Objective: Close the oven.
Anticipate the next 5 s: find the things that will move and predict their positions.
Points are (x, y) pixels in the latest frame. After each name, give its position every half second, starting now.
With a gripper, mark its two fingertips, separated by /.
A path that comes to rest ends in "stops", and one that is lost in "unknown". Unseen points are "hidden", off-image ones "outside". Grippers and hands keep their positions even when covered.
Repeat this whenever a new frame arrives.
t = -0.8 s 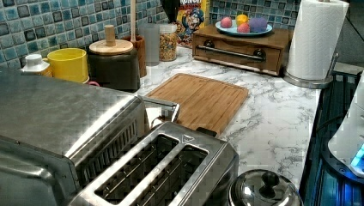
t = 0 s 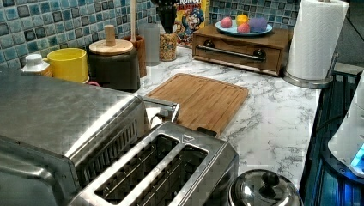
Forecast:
black robot gripper: (169, 32)/(167, 31) (152, 52)/(150, 50) (149, 55)/(147, 53) (150, 59)/(148, 57) (151, 84)/(148, 83) (150, 102)/(147, 100) (141, 99)/(138, 97) (133, 98)/(131, 96) (135, 104)/(133, 102) (137, 105)/(135, 103) (137, 95)/(134, 93)

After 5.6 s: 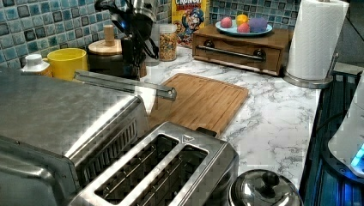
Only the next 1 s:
toaster oven door: (111, 105) (101, 104) (91, 103)
black robot gripper: (136, 84)/(134, 81) (113, 84)/(110, 82) (90, 84)/(87, 82)

